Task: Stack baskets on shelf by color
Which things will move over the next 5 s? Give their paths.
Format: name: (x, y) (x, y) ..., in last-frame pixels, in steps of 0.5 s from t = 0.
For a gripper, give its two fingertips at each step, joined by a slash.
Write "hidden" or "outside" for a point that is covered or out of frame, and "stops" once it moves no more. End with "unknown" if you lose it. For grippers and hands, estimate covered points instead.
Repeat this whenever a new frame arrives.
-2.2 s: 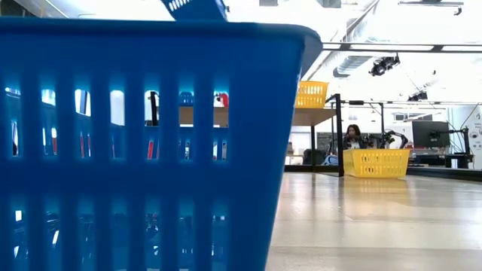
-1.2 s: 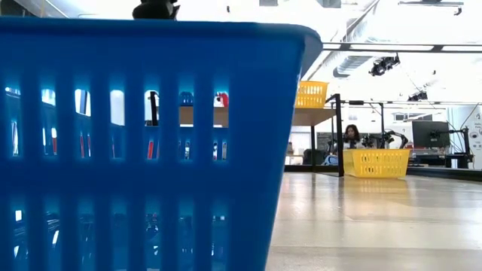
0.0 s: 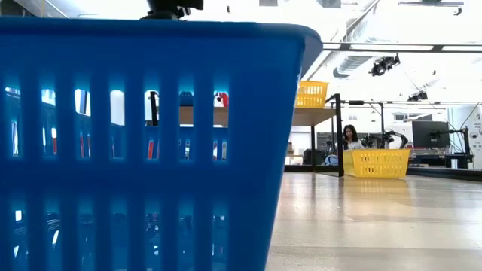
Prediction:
yellow plastic basket: (376, 163) (376, 163) (376, 163) (376, 163) (376, 163) (376, 163) (376, 163) (376, 163) (378, 162) (392, 155) (405, 126)
robot's left gripper: (181, 51)/(180, 53) (178, 42)/(176, 43) (164, 17)/(164, 17) stops
robot's right gripper: outside outside (326, 22)/(329, 26) (377, 52)/(379, 56) (385, 101)/(381, 102) (388, 133)/(383, 130) (390, 147)/(387, 143) (391, 161)/(388, 157) (396, 167)/(395, 166) (417, 163)/(417, 163) (419, 132)/(419, 132)

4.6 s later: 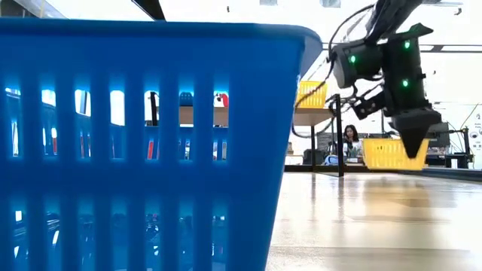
yellow plastic basket: (395, 154) (407, 119) (377, 71) (329, 29) (312, 38) (305, 64) (307, 74) (307, 80) (307, 80) (307, 80) (305, 84)
robot's right gripper: (414, 158)/(414, 158) (421, 123)/(421, 123) (384, 76)/(384, 76) (335, 37)/(335, 37) (314, 47)/(314, 47) (313, 69)/(313, 69) (317, 75)/(317, 75) (318, 81)/(318, 81) (318, 81)/(318, 81) (317, 80)/(317, 80) (313, 80)/(311, 81)

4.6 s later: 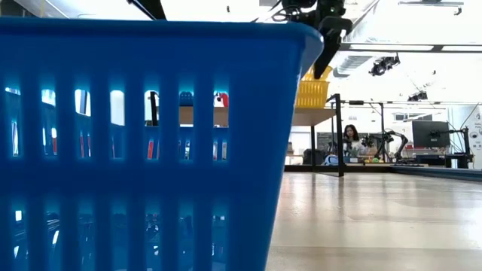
yellow plastic basket: (307, 80) (305, 85) (303, 90) stops
red plastic basket: (107, 160) (107, 160) (107, 160) (107, 160) (107, 160) (107, 160) (107, 160) (107, 160) (133, 122) (191, 53) (224, 25)
robot's left gripper: (162, 19)/(164, 18) (162, 19)/(164, 18) (163, 19)/(165, 16) (155, 27)/(154, 21) (116, 38)/(106, 29) (84, 69)/(67, 62) (77, 117)/(58, 114) (78, 145)/(64, 146) (98, 107)/(98, 107) (199, 6)/(199, 6) (232, 2)/(232, 2)
robot's right gripper: (317, 80)/(317, 80) (313, 80)/(312, 81) (315, 72)/(314, 74) (312, 62)/(313, 65) (314, 52)/(316, 56) (318, 41)/(320, 46) (320, 37)/(321, 43) (321, 35)/(322, 41) (319, 36)/(321, 42) (313, 43)/(318, 46) (310, 44)/(317, 47)

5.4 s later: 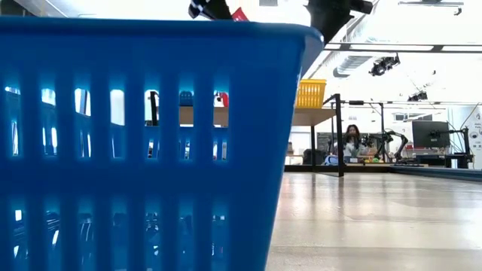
red plastic basket: (232, 41) hidden (238, 81) (238, 85) (238, 88) stops
robot's left gripper: (232, 21)/(232, 21) (238, 40)/(238, 40) (239, 50)/(239, 50) (237, 52)/(238, 51) (226, 28)/(227, 27) (196, 12)/(197, 8) (153, 15)/(151, 10) (141, 12)/(139, 6) stops
robot's right gripper: (313, 47)/(320, 48) (313, 50)/(320, 51) (313, 51)/(320, 51) (313, 51)/(320, 51) (316, 50)/(323, 53) (332, 32)/(336, 37) (381, 4)/(382, 13) outside outside outside outside

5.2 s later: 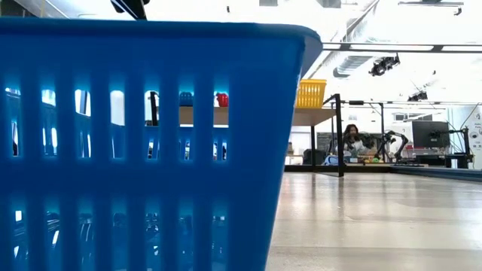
red plastic basket: hidden hidden hidden (351, 50) (310, 42) (259, 32) (234, 26) (216, 20) (204, 15) (202, 18) (207, 29)
robot's left gripper: (142, 12)/(140, 6) (142, 12)/(140, 6) outside outside outside outside outside (205, 2)/(201, 2) (206, 8)/(203, 9) (203, 10)/(203, 10) (204, 12)/(204, 12)
robot's right gripper: outside outside outside (402, 44)/(402, 45) (317, 44)/(317, 44) (276, 39)/(276, 39) (262, 33)/(263, 33) (248, 17)/(248, 17) (239, 5)/(239, 5) (235, 0)/(235, 1) outside/(244, 8)

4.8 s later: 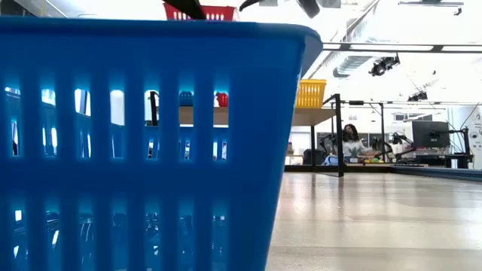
red plastic basket: (200, 27) (216, 32) hidden hidden hidden hidden (238, 89) stops
robot's left gripper: (203, 10)/(203, 10) (220, 15)/(220, 15) (240, 28)/(240, 28) (241, 39)/(241, 39) (239, 42)/(239, 42) (240, 54)/(240, 54) (239, 54)/(239, 54) (239, 55)/(240, 54) (237, 40)/(239, 41) (231, 44)/(233, 44) (226, 54)/(228, 54)
robot's right gripper: outside/(238, 7) outside outside (266, 4)/(274, 12) (270, 17)/(277, 24) (273, 23)/(280, 29) (272, 24)/(279, 30) (272, 24)/(279, 30) (272, 24)/(279, 30) (273, 25)/(280, 31) (275, 29)/(282, 35)

